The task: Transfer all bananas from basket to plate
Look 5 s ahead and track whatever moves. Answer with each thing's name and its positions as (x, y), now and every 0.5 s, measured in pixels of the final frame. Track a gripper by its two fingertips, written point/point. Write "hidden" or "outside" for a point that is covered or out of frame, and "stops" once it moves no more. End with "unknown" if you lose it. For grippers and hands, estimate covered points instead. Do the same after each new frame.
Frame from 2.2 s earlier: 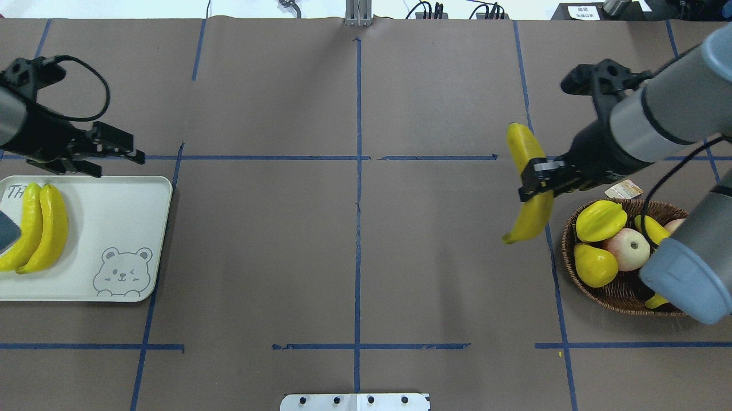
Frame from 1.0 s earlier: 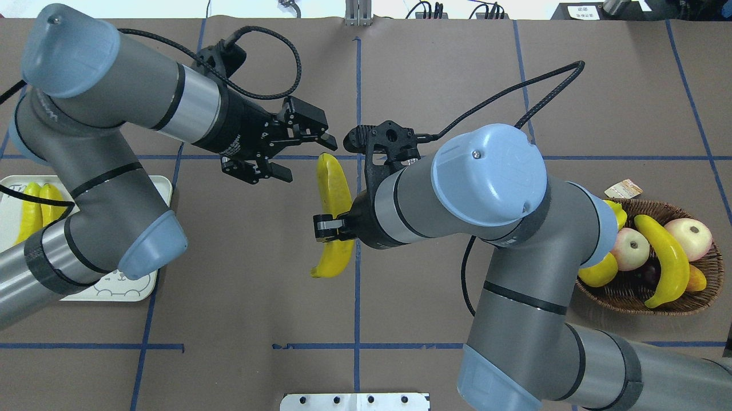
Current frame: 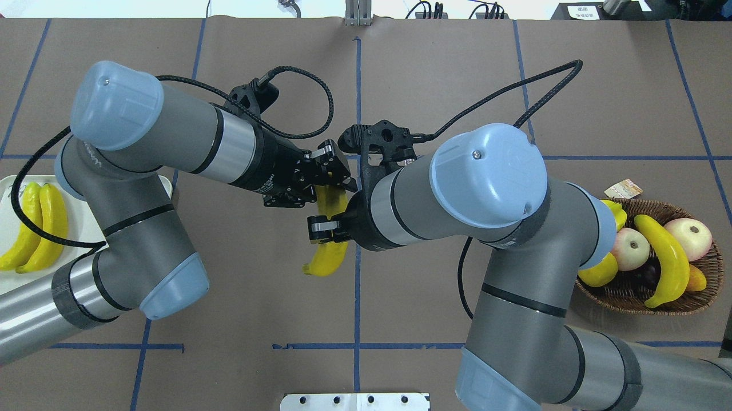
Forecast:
yellow banana: (329, 219) (289, 207) (248, 195) (164, 215) (76, 242) stops
robot's left gripper: (336, 200)/(356, 187) (335, 193)/(350, 183) (271, 177)/(286, 167) (149, 186)/(165, 179) (78, 222)/(95, 216) (68, 220)/(89, 213) (65, 209)/(112, 193) (85, 188)/(134, 171) (104, 176)/(155, 157) stops
robot's right gripper: (320, 236)/(343, 234) (307, 238)/(359, 233) (325, 232)/(380, 227) (362, 204)/(415, 203) (371, 197)/(423, 197) (374, 197)/(426, 197) (425, 197)/(475, 199) (527, 217)/(576, 223) (633, 218)/(678, 230) (667, 226)/(708, 240) (654, 245)/(696, 256)

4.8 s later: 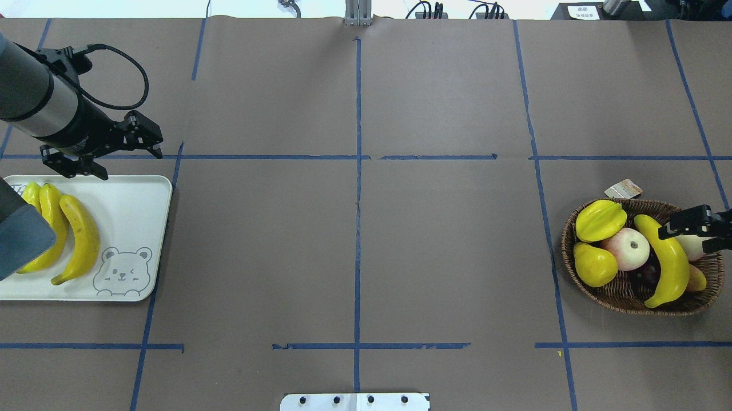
yellow banana: (668, 260) (668, 260) (668, 260) (671, 248) (670, 215) (578, 160) (448, 168) (398, 183) (364, 199) (331, 213) (327, 213)
robot's left gripper: (108, 174)/(158, 156) (108, 174)/(158, 155) (108, 174)/(158, 155) (109, 175)/(159, 157) (120, 182)/(170, 165) (165, 175)/(213, 158) (233, 166)/(273, 140) (281, 169)/(319, 139) (301, 188)/(339, 157) (317, 207)/(352, 179) (330, 201)/(346, 188)
robot's right gripper: (661, 235)/(702, 246) (654, 257)/(696, 267) (655, 267)/(694, 276) (661, 265)/(679, 269) (672, 231)/(689, 237) (573, 173)/(591, 176) (437, 180)/(457, 179) (356, 226)/(378, 222) (329, 234)/(352, 229) (325, 232)/(347, 228) (323, 233)/(354, 227)

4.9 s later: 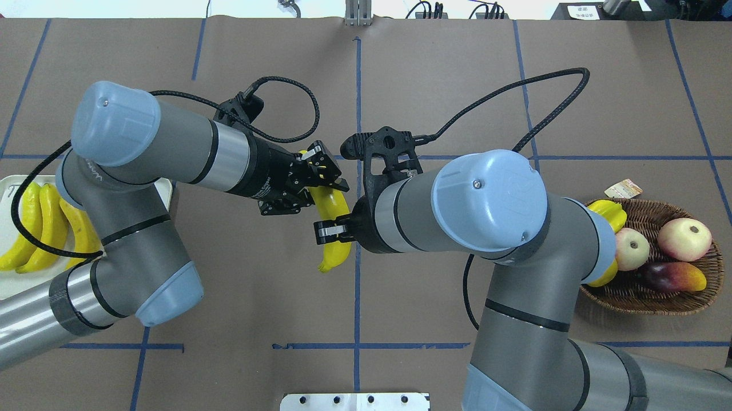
yellow banana: (331, 213) (310, 211) (250, 208) (165, 219) (122, 231) (109, 235) stops
robot's left gripper: (330, 202)/(346, 189) (324, 199)/(340, 185) (253, 197)/(271, 187) (162, 205)/(182, 201) (108, 217)/(129, 214) (86, 219)/(129, 212) (58, 188)/(110, 185) outside/(5, 154) outside outside outside
robot's right gripper: (325, 232)/(351, 228) (315, 233)/(368, 224) (348, 218)/(401, 211) (379, 201)/(430, 197) (405, 184)/(456, 182) (484, 147)/(532, 146) (603, 122)/(650, 108) (717, 106)/outside outside outside outside

